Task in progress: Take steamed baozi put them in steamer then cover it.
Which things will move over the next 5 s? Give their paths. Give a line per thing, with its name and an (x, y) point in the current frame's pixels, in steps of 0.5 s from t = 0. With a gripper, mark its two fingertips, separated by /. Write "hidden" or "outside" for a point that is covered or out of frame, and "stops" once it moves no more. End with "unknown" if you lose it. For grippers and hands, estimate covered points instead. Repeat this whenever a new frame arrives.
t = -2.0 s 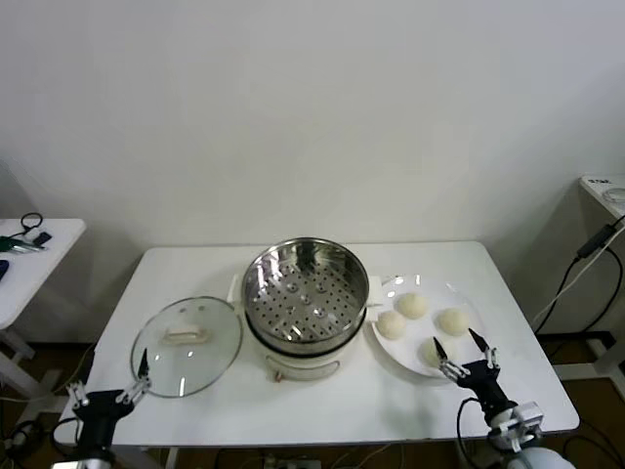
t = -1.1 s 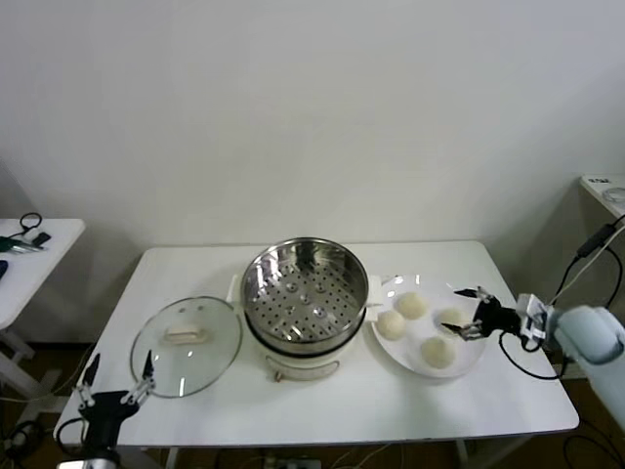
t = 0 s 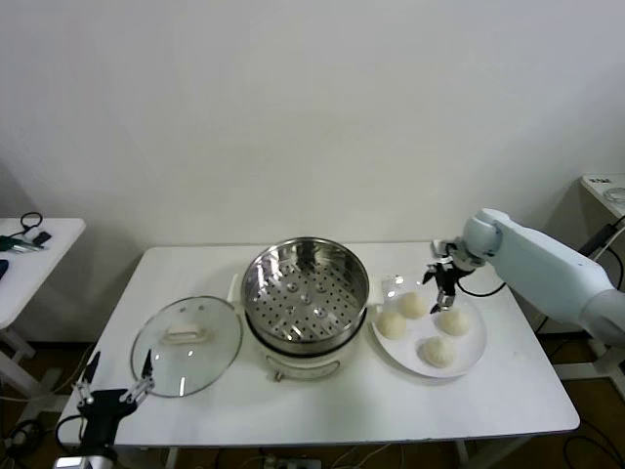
white baozi: (412, 305) (412, 305) (410, 305) (414, 298) (396, 257) (356, 225) (319, 246) (304, 265) (305, 273) stops
robot's left gripper: (97, 352)/(147, 349) (102, 351)/(152, 349) (102, 352)/(152, 350) (101, 355)/(151, 353) (101, 361)/(151, 360) (101, 365)/(151, 363) (95, 374)/(146, 369) (90, 380)/(141, 374) (86, 384)/(137, 378) (84, 384)/(136, 378) (85, 379)/(137, 373)
robot's right gripper: (424, 286)/(431, 315) (416, 293)/(423, 321) (414, 294)/(420, 319) (413, 284)/(421, 307) (390, 235)/(408, 257) (329, 217)/(358, 230) (295, 247)/(325, 250) (291, 269)/(320, 268) (288, 273)/(322, 272) (301, 253)/(336, 255) (363, 232)/(390, 255)

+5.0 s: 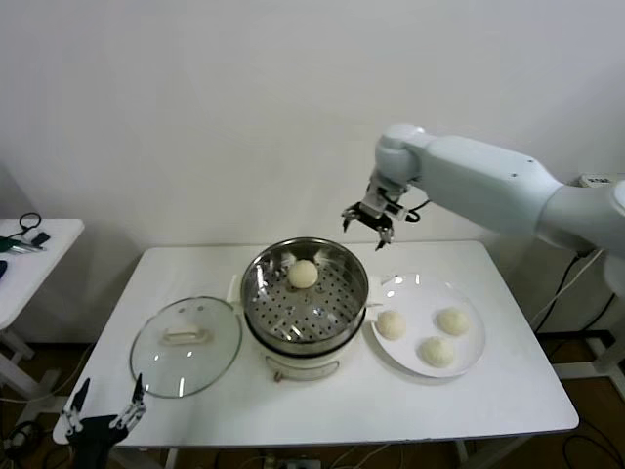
white baozi: (391, 324) (391, 324) (391, 324) (391, 324) (389, 325) (388, 322) (376, 269) (352, 225) (295, 244) (277, 278) (274, 297)
robot's left gripper: (85, 379)/(137, 373) (83, 380)/(135, 374) (81, 381)/(134, 375) (80, 384)/(133, 377) (77, 384)/(130, 377) (78, 385)/(131, 378) (86, 383)/(138, 377) (96, 378)/(147, 373) (92, 371)/(145, 367) (93, 370)/(146, 366) (95, 366)/(147, 363)
robot's right gripper: (363, 232)/(390, 255) (401, 265)/(415, 295) (401, 299)/(412, 329) (393, 309)/(402, 338) (391, 314)/(399, 341) (392, 309)/(399, 333) (396, 254)/(403, 279) (343, 214)/(349, 240) (290, 236)/(297, 263) (276, 275)/(283, 301) (276, 287)/(284, 315)

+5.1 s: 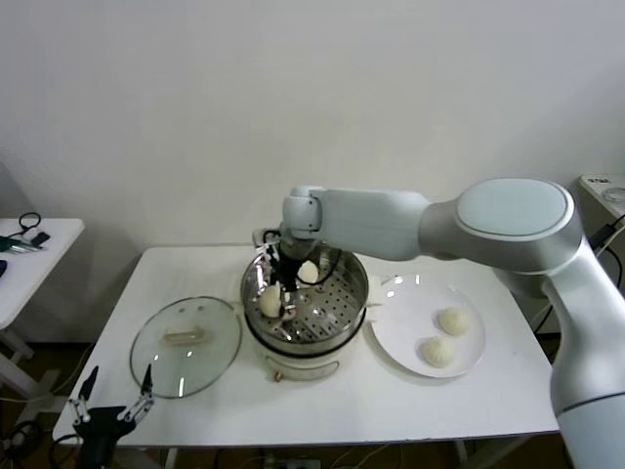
white baozi: (437, 352) (437, 352) (437, 352) (437, 352) (437, 352) (437, 352) (437, 350) (432, 339) (415, 295) (379, 256) (345, 287)
robot's left gripper: (95, 367)/(147, 363) (95, 366)/(148, 363) (97, 363)/(149, 360) (95, 369)/(148, 365) (92, 378)/(145, 374) (93, 383)/(145, 378) (93, 385)/(145, 379) (92, 385)/(145, 379) (96, 385)/(147, 379) stops
robot's right gripper: (276, 285)/(284, 316) (296, 263)/(306, 294) (365, 252)/(378, 285) (419, 290)/(434, 323) (437, 327)/(453, 360) (435, 339)/(451, 371) (436, 338)/(450, 365) (430, 330)/(445, 355) (410, 275)/(432, 295) (354, 241)/(385, 253) (306, 281)/(339, 285)

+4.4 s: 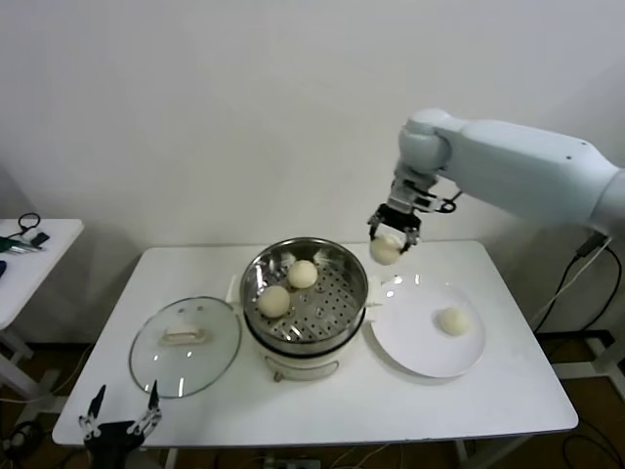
white baozi: (386, 250) (352, 281) (317, 311) (311, 320) stops
robot's right gripper: (369, 241)/(398, 255) (311, 271)/(344, 275) (298, 310)/(331, 311) (296, 326)/(332, 325) (298, 305)/(337, 305) (354, 249)/(386, 270) (428, 268)/(446, 298) (450, 295)/(463, 326) (455, 303)/(466, 333) (454, 309)/(464, 338) (453, 306)/(460, 331)

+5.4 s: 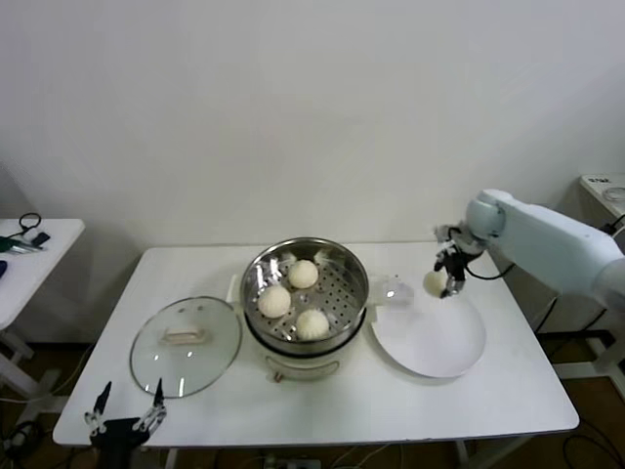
white baozi: (437, 283) (388, 239) (338, 252) (336, 276) (335, 290) stops
robot's left gripper: (107, 382)/(158, 378) (126, 377)/(175, 374) (137, 371)/(184, 370) (133, 372)/(180, 370) (133, 371)/(180, 370) (134, 369)/(181, 368) (131, 368)/(178, 367) (127, 359)/(175, 359) (119, 343)/(167, 349) (123, 329)/(161, 348) (166, 327)/(181, 350)
robot's right gripper: (437, 272)/(443, 297) (388, 230)/(392, 255) (341, 244)/(346, 270) (337, 275)/(343, 300) (338, 278)/(346, 307) (334, 264)/(341, 294) (337, 239)/(341, 271) (354, 215)/(343, 248) (392, 209)/(367, 235) (437, 232)/(404, 247) (465, 270)/(431, 281)

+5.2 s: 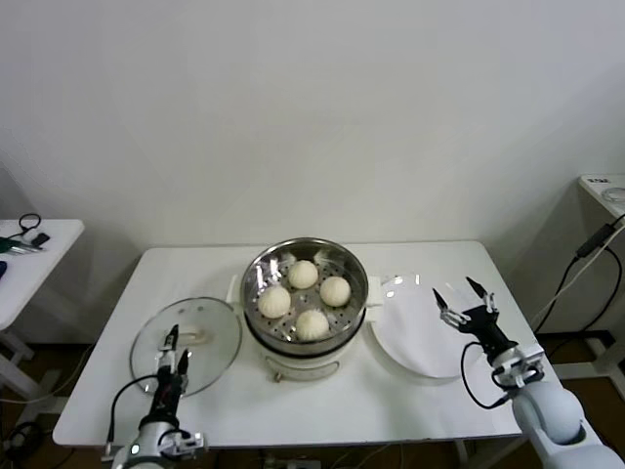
round glass lid: (186, 347) (186, 347) (186, 347) (186, 347) (166, 338) (145, 328) (124, 318) (183, 304) (247, 290) (293, 282) (302, 285)
robot's left gripper: (176, 325)/(187, 349) (180, 314)/(185, 337) (182, 303)/(185, 326) (185, 304)/(188, 320) (182, 310)/(183, 313) (155, 302)/(156, 304) (126, 281)/(127, 283) (171, 249)/(171, 251) (254, 246)/(254, 249) (297, 241)/(298, 244) (305, 241)/(306, 244)
robot's right gripper: (468, 279)/(434, 290) (470, 293)/(436, 304) (471, 301)/(437, 313) (472, 304)/(438, 315) (474, 302)/(440, 314) (478, 297)/(444, 309) (479, 292)/(445, 304) (472, 289)/(439, 301) (473, 288)/(440, 300) (470, 290)/(438, 303) (478, 294)/(445, 305)

